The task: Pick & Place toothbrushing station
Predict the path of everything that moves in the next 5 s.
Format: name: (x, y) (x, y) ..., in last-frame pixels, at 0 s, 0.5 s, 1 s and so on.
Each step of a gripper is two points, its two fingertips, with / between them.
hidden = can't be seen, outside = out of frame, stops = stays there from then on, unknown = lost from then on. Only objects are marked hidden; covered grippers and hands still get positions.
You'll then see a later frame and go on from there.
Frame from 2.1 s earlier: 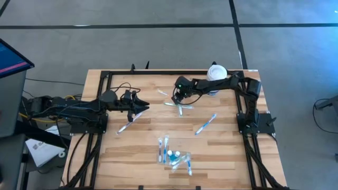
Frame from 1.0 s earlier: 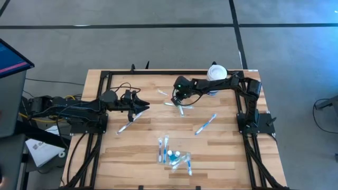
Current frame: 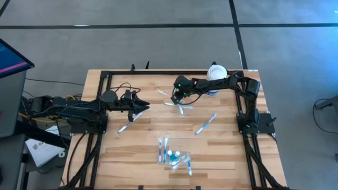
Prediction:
teal and white toothbrush: (180, 106) (182, 104) (178, 103) (171, 103) (165, 103) (162, 106) (158, 109) stops
robot's left gripper: (150, 104)/(150, 107) (150, 104)/(150, 107) (150, 104)/(150, 107) (150, 104)/(150, 107) (150, 104)/(150, 107) (152, 105)/(151, 109) (154, 107)/(154, 111) (160, 109)/(159, 115) (159, 106)/(159, 112) (160, 106)/(160, 110) (160, 108)/(160, 108)
robot's right gripper: (174, 95)/(177, 93) (175, 95)/(176, 94) (173, 96)/(173, 96) (164, 96)/(164, 96) (157, 99)/(157, 99) (152, 103)/(152, 103) stops

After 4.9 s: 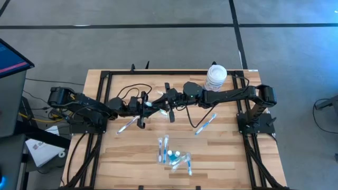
teal and white toothbrush: (157, 109) (154, 111) (152, 117) (148, 134) (150, 144) (157, 152) (160, 155) (160, 157) (161, 157) (162, 157) (164, 156)
robot's left gripper: (160, 108)/(160, 109) (157, 111)/(157, 111) (156, 117)/(156, 118) (152, 134)/(152, 135) (152, 145)/(152, 146) (160, 151)/(160, 152) (163, 154)/(162, 155) (161, 157)/(161, 158) (162, 156)/(161, 156) (161, 157)/(161, 158) (162, 156)/(161, 159)
robot's right gripper: (151, 105)/(151, 104) (160, 103)/(159, 100) (169, 106)/(169, 102) stops

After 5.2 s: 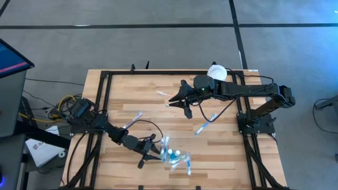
purple and white toothbrush: (129, 123) (129, 123) (129, 123) (129, 123) (129, 123) (129, 123) (129, 123) (129, 123) (129, 123) (131, 123) (137, 115)
robot's left gripper: (162, 156)/(161, 159) (162, 154)/(160, 160) (151, 136)/(151, 141) (142, 118)/(144, 121) (137, 111)/(139, 113) (136, 112)/(139, 115) (134, 112)/(138, 117) (135, 113)/(138, 117) (135, 114)/(138, 118) (137, 117)/(138, 118) (142, 112)/(143, 112)

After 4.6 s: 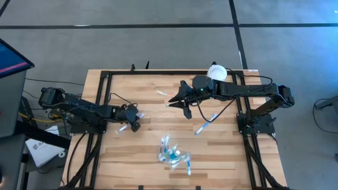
purple and white toothbrush: (131, 122) (138, 113) (145, 107) (149, 104) (153, 103) (155, 103) (156, 103) (158, 104) (160, 104) (168, 111) (178, 122)
robot's left gripper: (139, 118)/(139, 118) (145, 110)/(145, 110) (148, 100)/(148, 100) (146, 97)/(146, 97) (156, 98)/(156, 98) (158, 98)/(158, 98) (158, 98)/(158, 98) (158, 98)/(158, 99) (157, 95)/(157, 99) (151, 98)/(152, 103) (152, 101)/(152, 106)
robot's right gripper: (169, 105)/(169, 102) (169, 106)/(169, 102) (168, 104)/(168, 101) (163, 103)/(163, 100) (159, 104)/(159, 101) (159, 106)/(158, 102) (156, 109)/(156, 105) (156, 108)/(156, 107) (157, 108)/(157, 107) (167, 109)/(167, 108) (182, 121)/(182, 120)

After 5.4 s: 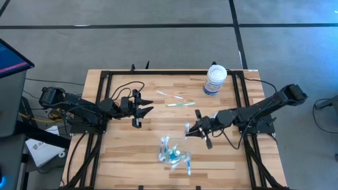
purple and white toothbrush: (187, 131) (185, 144) (185, 151) stops
robot's right gripper: (185, 134)/(185, 133) (184, 147)/(184, 146) (185, 153)/(185, 152) (183, 152)/(183, 152) (183, 153)/(183, 152) (184, 154)/(183, 153) (184, 156)/(184, 154) (184, 155)/(183, 153) (186, 156)/(185, 151) (190, 150)/(189, 146) (191, 132)/(192, 128)

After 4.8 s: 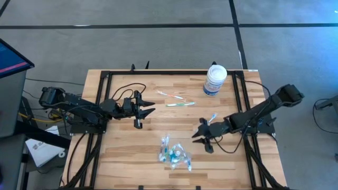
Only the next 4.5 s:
robot's right gripper: (192, 143)/(192, 139) (191, 118)/(192, 115) (195, 110)/(196, 108) (196, 107)/(198, 105) (195, 106)/(197, 103) (194, 105)/(196, 102) (191, 103)/(193, 100) (192, 103)/(192, 101) (193, 104)/(193, 104) (190, 100)/(190, 100)

